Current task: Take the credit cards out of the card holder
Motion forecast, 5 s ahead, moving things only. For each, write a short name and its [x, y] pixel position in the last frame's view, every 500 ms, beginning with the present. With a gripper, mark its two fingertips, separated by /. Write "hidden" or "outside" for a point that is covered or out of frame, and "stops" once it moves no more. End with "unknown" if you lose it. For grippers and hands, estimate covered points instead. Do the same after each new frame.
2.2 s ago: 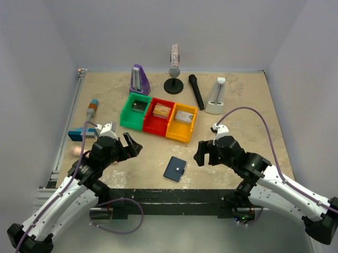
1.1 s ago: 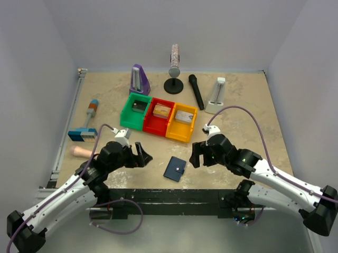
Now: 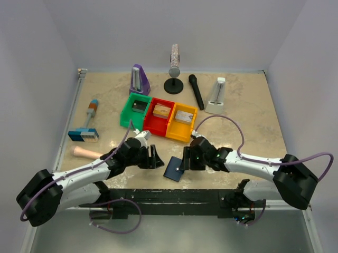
robot's left gripper: [155, 163]/[163, 163] [157, 167]/[164, 168] [158, 168]/[164, 169] [159, 168]/[164, 169] [159, 168]/[164, 169] [160, 168]/[165, 169] [158, 166]/[165, 168] [150, 156]/[160, 157] [152, 155]/[162, 158] [155, 149]/[162, 156] [162, 154]/[165, 163]
robot's right gripper: [180, 168]/[190, 168] [179, 165]/[186, 166] [180, 164]/[184, 165] [180, 164]/[184, 165] [179, 164]/[181, 164] [178, 165]/[178, 165] [179, 164]/[179, 164] [183, 165]/[183, 165] [183, 163]/[183, 163] [179, 161]/[179, 161] [175, 161]/[175, 161]

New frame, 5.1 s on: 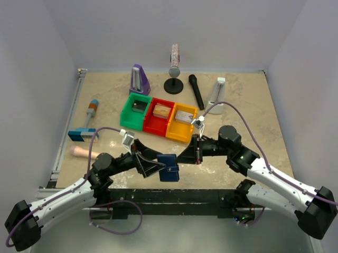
dark blue card holder: [168, 168] [167, 169] [166, 170] [166, 170] [166, 171] [163, 159] [161, 151] stops
robot's left gripper: [162, 154]/[165, 164] [163, 156]/[163, 165] [165, 159]/[165, 164] [166, 162]/[166, 165] [166, 163]/[166, 164] [164, 148]/[165, 149] [157, 143]/[159, 142] [160, 145]/[162, 144] stops
robot's right gripper: [175, 161]/[175, 161] [174, 161]/[174, 161] [173, 161]/[173, 161] [173, 161]/[173, 161] [174, 161]/[174, 160] [180, 151]/[187, 146] [179, 152]/[189, 144] [168, 148]/[178, 140] [164, 149]/[173, 142] stops

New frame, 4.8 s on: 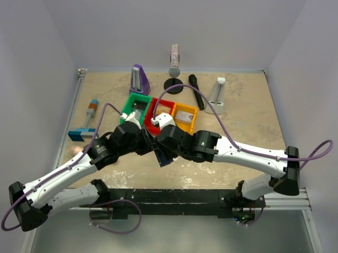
dark blue card holder: [163, 152] [163, 152] [164, 152] [165, 153] [166, 152] [167, 151] [167, 152] [168, 157] [167, 158] [168, 156] [169, 155]
robot's left gripper: [160, 146]/[162, 145] [159, 146]/[161, 145] [160, 147]/[161, 146] [161, 147]/[163, 146] [162, 146]/[164, 145] [162, 146]/[164, 145] [162, 147]/[164, 146] [165, 151]/[166, 150] [165, 151]/[167, 150] stops
robot's right gripper: [164, 150]/[173, 143] [164, 152]/[174, 144] [165, 153]/[173, 146] [168, 151]/[171, 149] [169, 150]/[169, 150] [174, 146]/[174, 146] [175, 148]/[183, 142] [170, 155]/[179, 145] [169, 155]/[176, 146] [171, 152]/[174, 148] [172, 150]/[173, 149]

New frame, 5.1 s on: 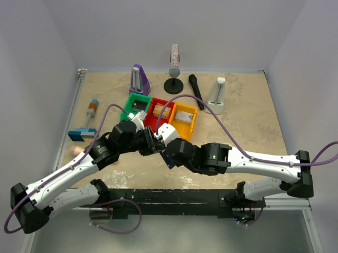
dark blue card holder: [170, 155] [170, 154] [170, 154] [170, 154] [168, 154] [166, 155] [169, 166] [168, 172] stops
robot's left gripper: [166, 149]/[167, 148] [166, 149]/[167, 148] [166, 149]/[167, 148] [166, 150]/[168, 149] [162, 148]/[163, 148] [162, 148]/[162, 149] [164, 162]/[163, 165] [163, 166]/[162, 168] [162, 168]/[160, 171] [161, 169]/[159, 172] [162, 165]/[161, 168]
robot's right gripper: [173, 150]/[173, 150] [173, 149]/[173, 149] [174, 148]/[174, 148] [182, 145]/[182, 145] [184, 146]/[191, 140] [178, 152]/[189, 140] [180, 158]/[189, 145] [175, 167]/[181, 153] [172, 170]/[177, 156] [171, 169]/[176, 156] [172, 164]/[179, 151]

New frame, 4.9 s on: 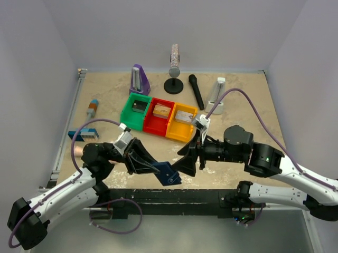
dark blue card holder: [166, 173] [167, 167] [167, 166] [166, 168] [165, 170] [164, 173] [163, 174] [163, 175] [162, 177] [162, 176] [163, 171]
robot's left gripper: [162, 167]/[161, 170] [163, 161]/[163, 163] [162, 160]/[162, 162] [162, 162]/[161, 165] [160, 164]/[159, 167] [159, 167]/[158, 170] [158, 168]/[157, 171] [159, 167]/[158, 170] [159, 170]/[157, 173] [160, 169]/[159, 172] [161, 158]/[159, 166]
robot's right gripper: [171, 166]/[177, 153] [171, 163]/[179, 148] [169, 166]/[178, 153] [178, 164]/[183, 155] [174, 168]/[180, 156] [173, 167]/[178, 155] [171, 169]/[175, 157] [169, 171]/[173, 158] [165, 175]/[169, 163] [166, 173]/[166, 172] [169, 167]/[169, 167]

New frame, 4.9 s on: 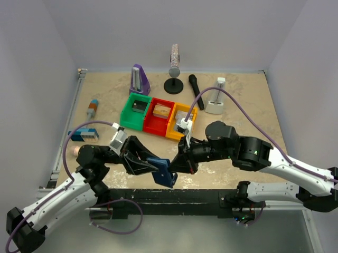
dark blue card holder: [162, 172] [174, 162] [184, 149] [181, 148] [180, 148] [179, 147] [174, 150] [170, 152] [164, 153] [158, 149] [163, 154]
robot's left gripper: [161, 160]/[159, 167] [153, 137]/[159, 150] [163, 143]/[169, 151] [168, 145]/[174, 153] [170, 145]/[175, 151] [171, 144]/[176, 149] [169, 146]/[169, 147] [162, 151]/[163, 152] [161, 152]/[162, 152] [151, 146]/[152, 146] [156, 150]/[157, 151]
robot's right gripper: [168, 168]/[168, 168] [179, 159]/[179, 159] [189, 147]/[189, 147] [188, 146]/[188, 146] [187, 146]/[187, 146] [186, 147]/[186, 147] [188, 151]/[188, 150] [188, 156]/[193, 151] [167, 164]/[170, 161] [164, 164]/[170, 159] [169, 163]/[173, 160]

